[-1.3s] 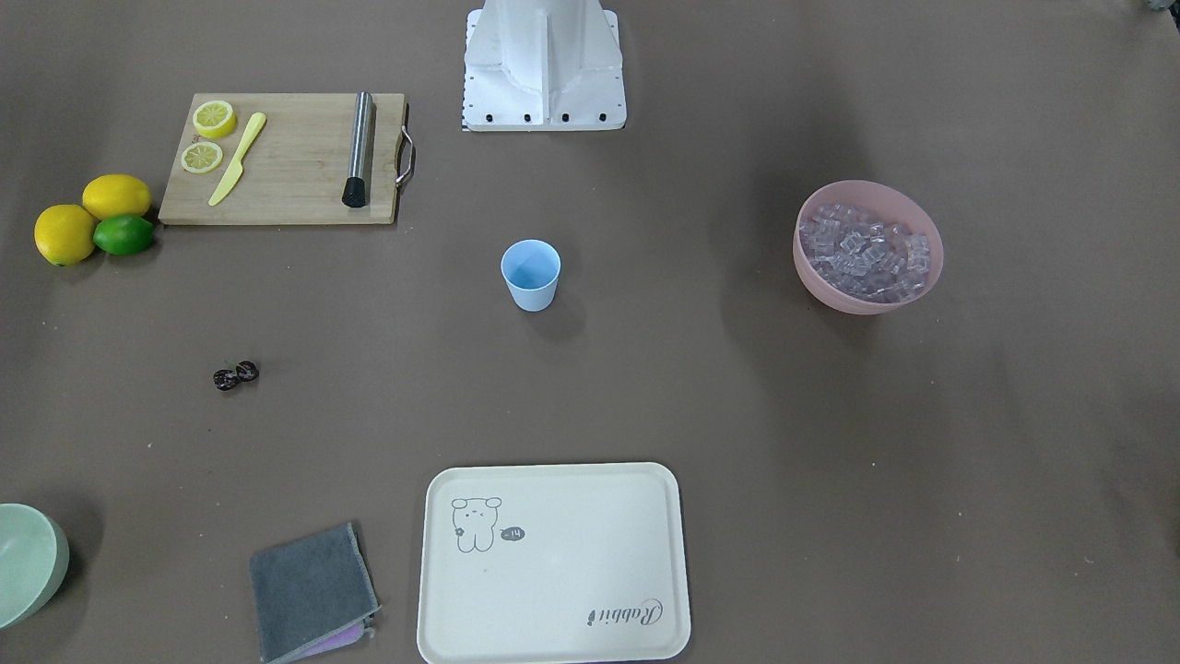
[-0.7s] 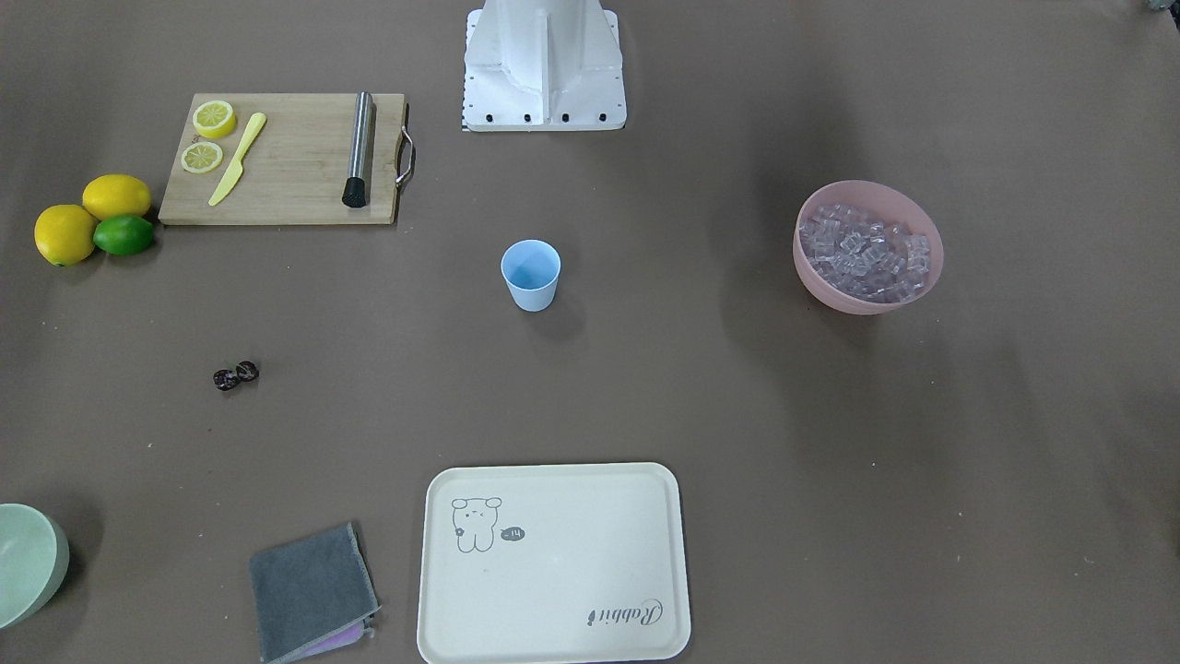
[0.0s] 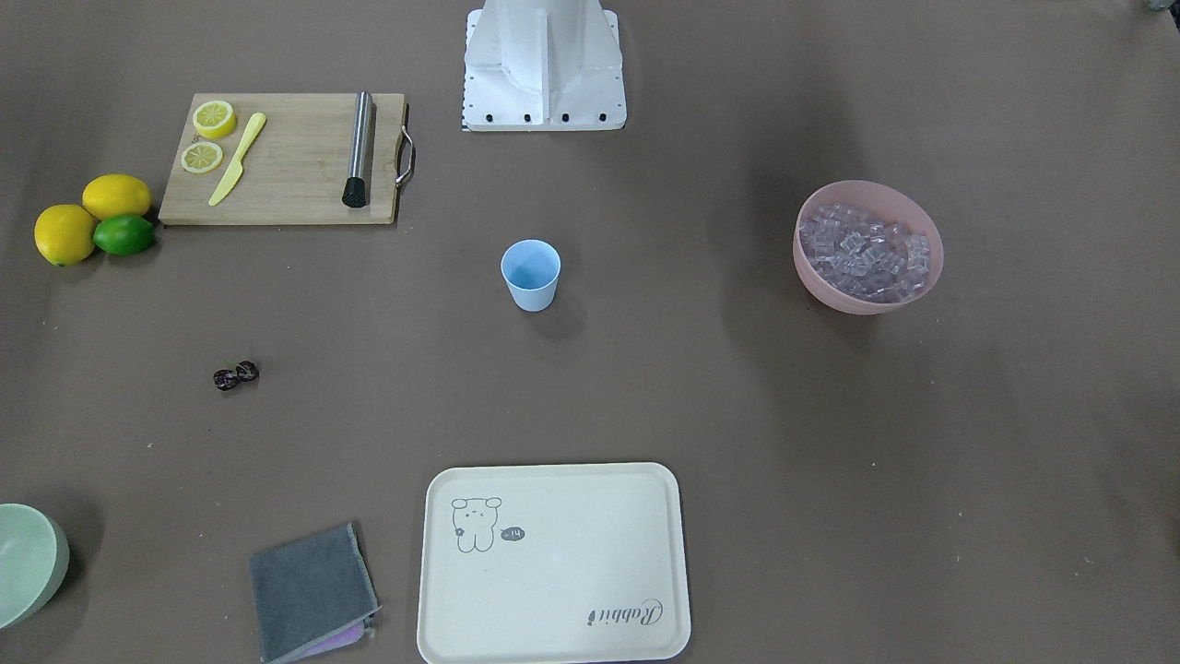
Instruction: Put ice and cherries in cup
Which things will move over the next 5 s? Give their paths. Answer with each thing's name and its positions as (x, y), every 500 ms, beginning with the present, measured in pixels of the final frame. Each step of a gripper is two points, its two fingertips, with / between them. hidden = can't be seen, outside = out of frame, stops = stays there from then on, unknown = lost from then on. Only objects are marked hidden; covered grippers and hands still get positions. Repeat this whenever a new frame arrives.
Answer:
robot's left gripper: outside outside outside outside outside outside/(1149, 151) (1117, 197)/(1061, 189) (994, 221)/(941, 220) (929, 228)/(875, 230) (901, 233)/(848, 238) (890, 239)/(843, 246)

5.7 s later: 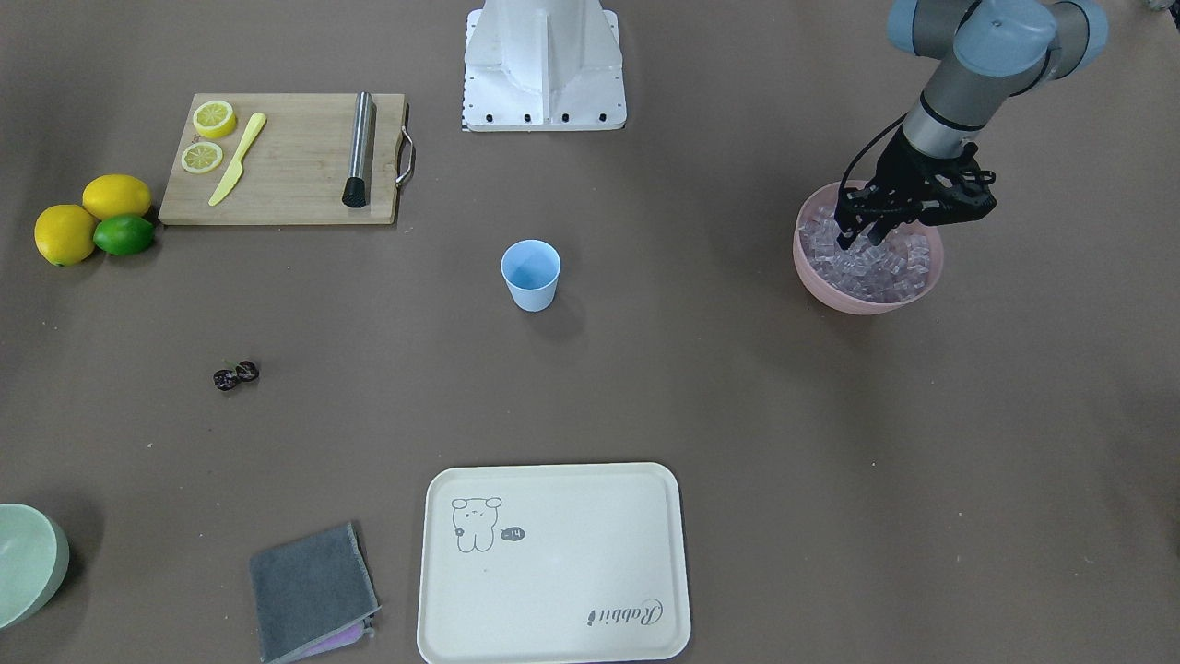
clear ice cube: (854, 243) (854, 243) (854, 243) (855, 242) (855, 240) (831, 231) (772, 219) (636, 230) (592, 251) (549, 272) (531, 280)
robot's left gripper: (871, 242)/(842, 246) (870, 242)/(844, 245) (869, 241)/(844, 245) (866, 240)/(843, 244) (862, 239)/(848, 241) (857, 227)/(844, 229) (782, 215)/(768, 216) (640, 226)/(624, 227) (558, 256)/(542, 257) (536, 283)/(519, 284) (535, 280)/(518, 281)

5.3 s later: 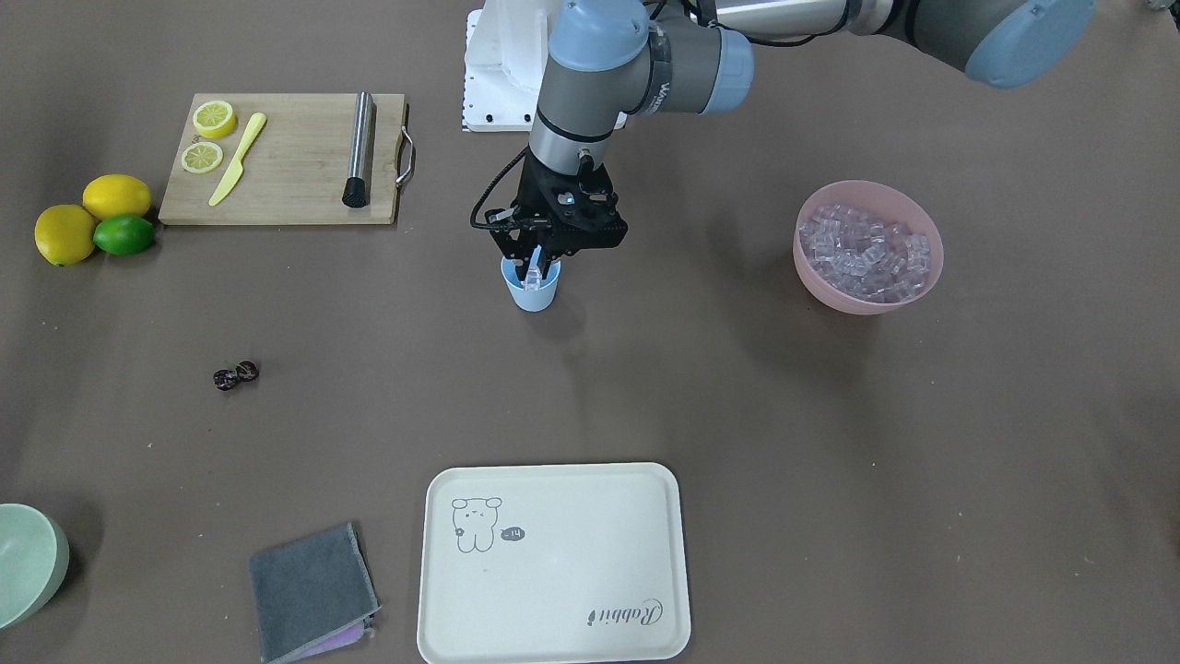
clear ice cube: (872, 249) (872, 249) (872, 249) (872, 249) (872, 249) (872, 249) (872, 249) (872, 249) (871, 250) (869, 251) (830, 247)
robot's left gripper: (538, 276)/(522, 277) (541, 262)/(523, 263) (559, 243)/(504, 245) (660, 227)/(602, 224) (823, 228)/(765, 223) (908, 224)/(855, 217) (907, 238)/(861, 231) (893, 252)/(856, 246) (894, 255)/(858, 250) (883, 251)/(854, 248) (876, 248)/(857, 246)

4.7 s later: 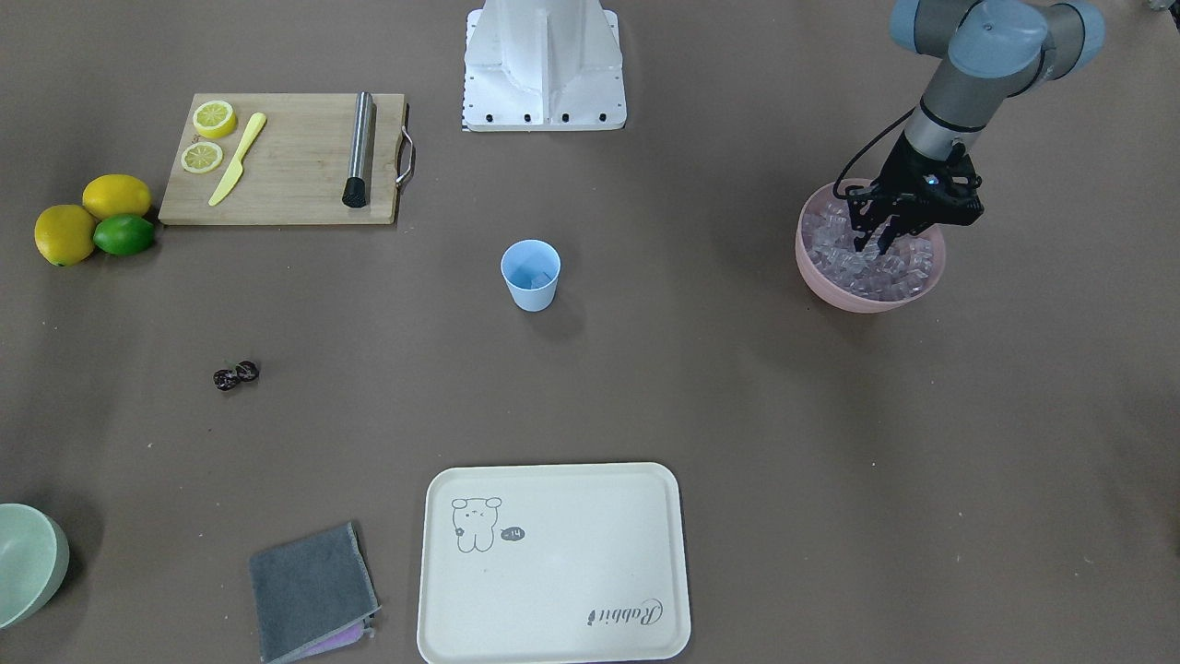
clear ice cube: (868, 251) (798, 244) (727, 236) (657, 229) (608, 233) (560, 237) (534, 250) (536, 273) stops
robot's left gripper: (877, 251)/(858, 249) (873, 240)/(854, 238) (816, 227)/(797, 222) (675, 229)/(655, 225) (576, 240)/(556, 236) (542, 236)/(522, 233) (546, 248)/(526, 245) (548, 256)/(520, 251) (594, 261)/(538, 252) (748, 247)/(691, 233) (856, 245)/(803, 229)

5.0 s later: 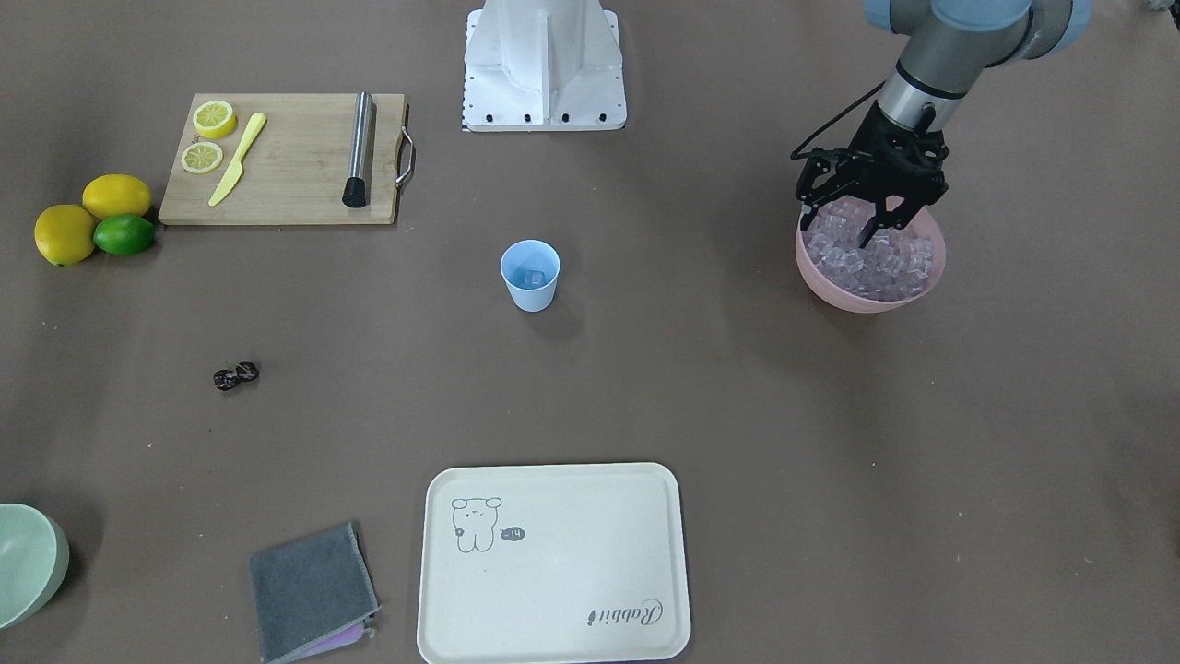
clear ice cube: (832, 255) (832, 255) (832, 255) (832, 255) (832, 255) (832, 253) (832, 245) (832, 238) (777, 235) (701, 235) (618, 237)
robot's left gripper: (856, 245)/(804, 229) (877, 250)/(826, 236) (869, 251)/(819, 239) (855, 250)/(805, 240) (852, 252)/(804, 244) (844, 254)/(810, 248) (832, 251)/(814, 248) (835, 238)/(818, 234) (825, 230)/(807, 225) (668, 223)/(650, 219) (552, 223)/(533, 220)
robot's right gripper: outside outside outside outside outside outside outside outside outside outside (12, 244)/outside

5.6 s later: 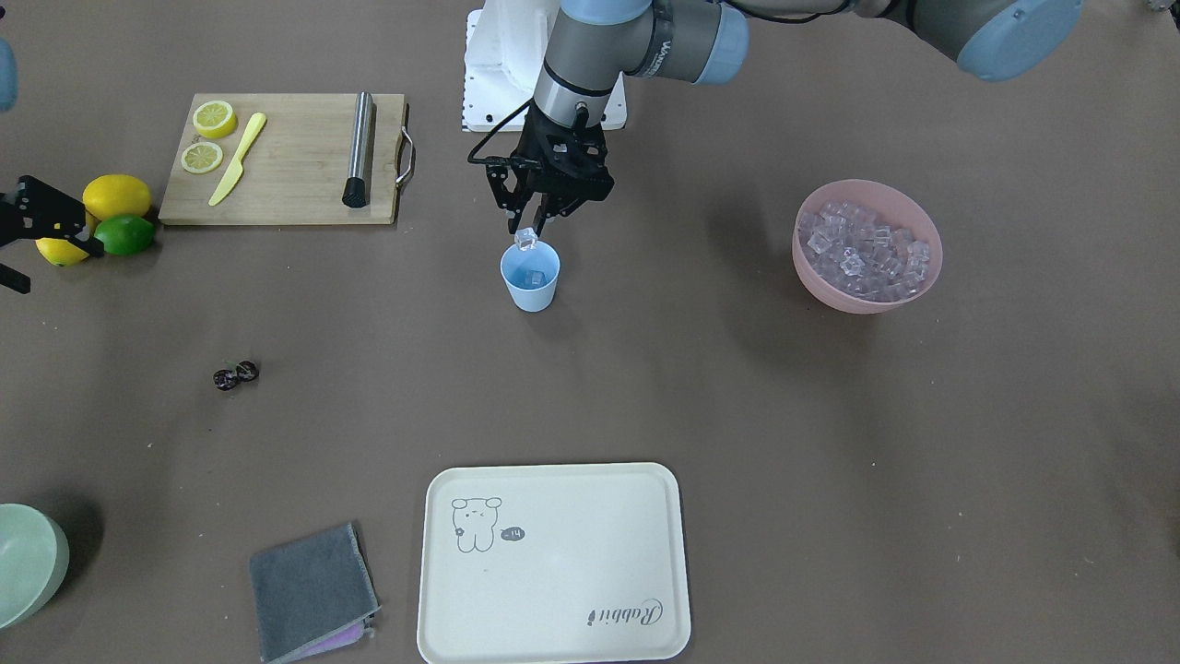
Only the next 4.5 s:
clear ice cube: (525, 240) (525, 253) (525, 266) (525, 277) stops
pair of dark cherries: (236, 376) (236, 376) (236, 376) (237, 376) (242, 373) (247, 370) (290, 352) (348, 328) (425, 285) (502, 242)
robot's left gripper: (533, 234)/(514, 231) (551, 231)/(499, 224) (557, 226)/(493, 217) (559, 227)/(496, 218) (564, 230)/(501, 221) (564, 230)/(501, 222) (574, 229)/(511, 220) (657, 229)/(594, 216) (751, 249)/(688, 234) (768, 252)/(704, 237)
robot's right gripper: (101, 254)/(32, 287) (190, 273)/(123, 301) (236, 316)/(178, 338) (266, 339)/(217, 357) (260, 350)/(221, 364) (248, 357)/(231, 364) (250, 358)/(248, 359) (346, 313)/(344, 314) (474, 240)/(472, 241) (510, 220)/(508, 221)

